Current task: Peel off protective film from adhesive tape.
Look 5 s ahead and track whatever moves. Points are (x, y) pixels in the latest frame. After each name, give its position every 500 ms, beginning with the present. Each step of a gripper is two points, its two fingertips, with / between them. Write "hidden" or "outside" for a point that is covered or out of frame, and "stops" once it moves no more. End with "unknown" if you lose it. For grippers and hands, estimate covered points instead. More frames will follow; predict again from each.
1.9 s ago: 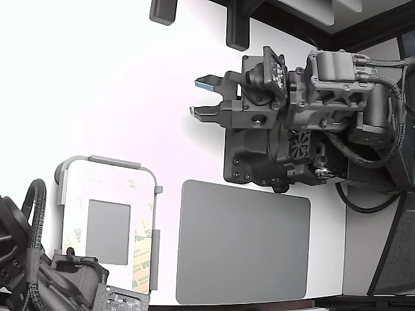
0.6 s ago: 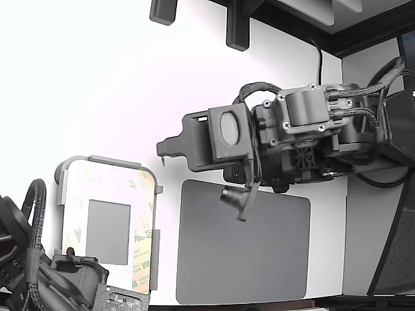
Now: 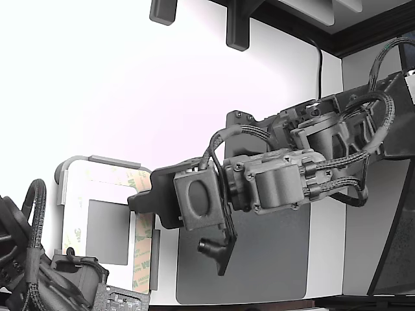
right gripper: (129, 203)/(135, 209) (123, 234)/(130, 236) (121, 251)/(123, 252) (119, 267)/(117, 268) (121, 273)/(117, 272) (121, 275)/(117, 274) (121, 276)/(117, 275) stops

